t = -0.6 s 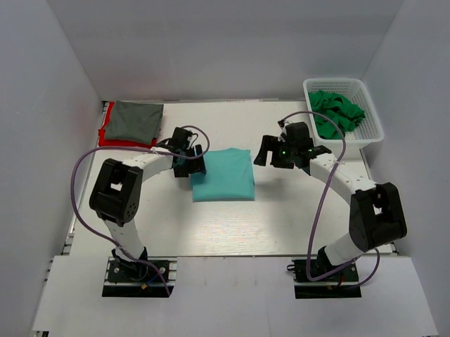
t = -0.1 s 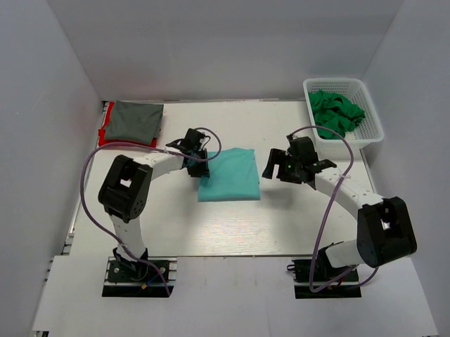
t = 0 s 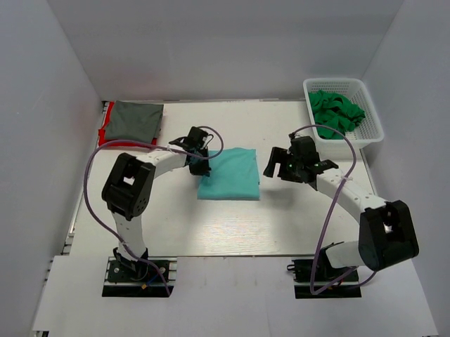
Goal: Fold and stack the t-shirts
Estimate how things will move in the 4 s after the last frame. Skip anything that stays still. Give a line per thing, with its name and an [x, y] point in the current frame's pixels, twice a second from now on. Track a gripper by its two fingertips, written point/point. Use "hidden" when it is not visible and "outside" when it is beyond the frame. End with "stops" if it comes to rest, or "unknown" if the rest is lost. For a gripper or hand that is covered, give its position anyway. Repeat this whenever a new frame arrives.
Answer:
folded teal t-shirt: [229, 175] [207, 157] [186, 139] [162, 112] [146, 117] [137, 119] [133, 120] [128, 120] [125, 121]
robot's left gripper: [207, 175]/[207, 175] [189, 158]/[189, 158] [173, 124]/[173, 124] [148, 97]/[148, 97] [123, 101]/[123, 101] [109, 110]/[109, 110] [94, 112]/[115, 110] [100, 111]/[122, 105] [194, 144]/[215, 143]
robot's right gripper: [265, 172]/[284, 176] [272, 166]/[292, 170] [275, 166]/[296, 170] [275, 160]/[296, 164] [272, 159]/[293, 163] [268, 157]/[288, 162] [266, 158]/[286, 162] [267, 155]/[287, 159] [273, 166]/[293, 169]

